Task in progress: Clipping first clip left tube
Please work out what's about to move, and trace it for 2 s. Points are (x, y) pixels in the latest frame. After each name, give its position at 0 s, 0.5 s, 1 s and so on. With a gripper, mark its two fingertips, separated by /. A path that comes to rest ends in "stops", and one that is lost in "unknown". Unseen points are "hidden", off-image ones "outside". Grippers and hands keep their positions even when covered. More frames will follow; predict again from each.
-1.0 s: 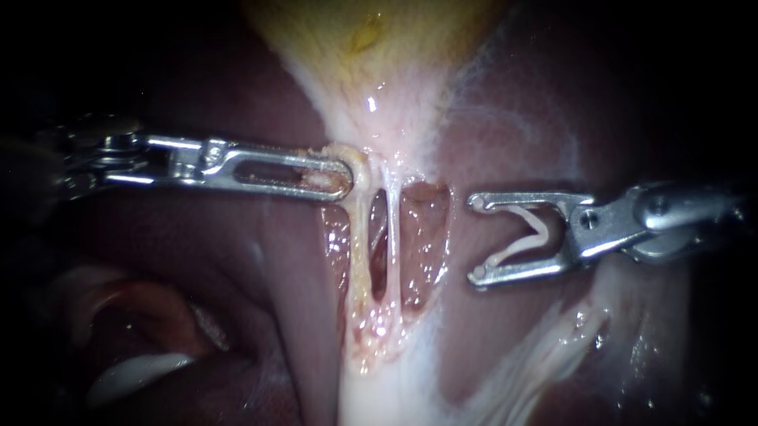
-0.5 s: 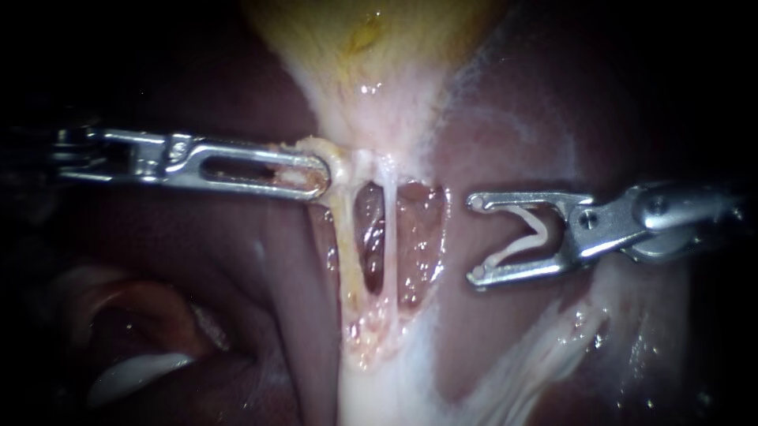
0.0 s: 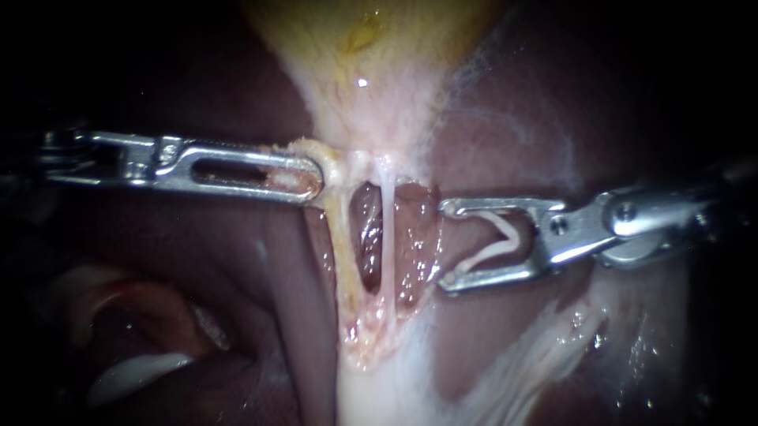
white surgical clip: (488, 243) (412, 270) (372, 288) (341, 312) (331, 315)
right gripper: (442, 208)/(442, 284) (371, 238)/(370, 309) (342, 257)/(333, 324) (299, 286)/(303, 350) (290, 303)/(290, 327)

